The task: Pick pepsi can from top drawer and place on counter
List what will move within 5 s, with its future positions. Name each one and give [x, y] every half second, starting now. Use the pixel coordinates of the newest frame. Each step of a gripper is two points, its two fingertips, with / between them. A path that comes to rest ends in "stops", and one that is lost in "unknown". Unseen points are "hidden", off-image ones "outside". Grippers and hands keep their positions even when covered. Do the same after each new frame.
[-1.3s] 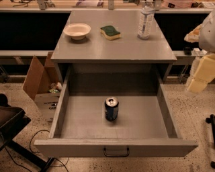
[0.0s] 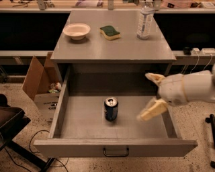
blue pepsi can: [112, 109] [112, 109] [112, 109] [112, 109] [112, 109] [110, 98] [116, 87] [122, 59] [123, 33] [117, 35] [112, 38]
robot gripper: [138, 119]/[146, 75] [130, 115]/[138, 74] [122, 112]/[129, 73] [110, 117]/[119, 82] [105, 117]/[113, 89] [105, 105]/[110, 90] [109, 94]/[114, 79] [114, 65]/[120, 50] [114, 37]/[121, 26] [109, 40]/[116, 28] [104, 42]/[110, 31]

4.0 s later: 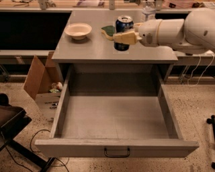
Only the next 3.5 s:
blue pepsi can: [123, 33] [117, 35] [112, 38] [108, 39] stops
robot gripper: [114, 37]/[121, 26] [109, 40]/[116, 28] [104, 42]/[110, 31] [100, 43]/[107, 32] [99, 44]/[107, 31] [97, 47]/[110, 28] [100, 45]/[120, 20] [105, 41]/[128, 14]

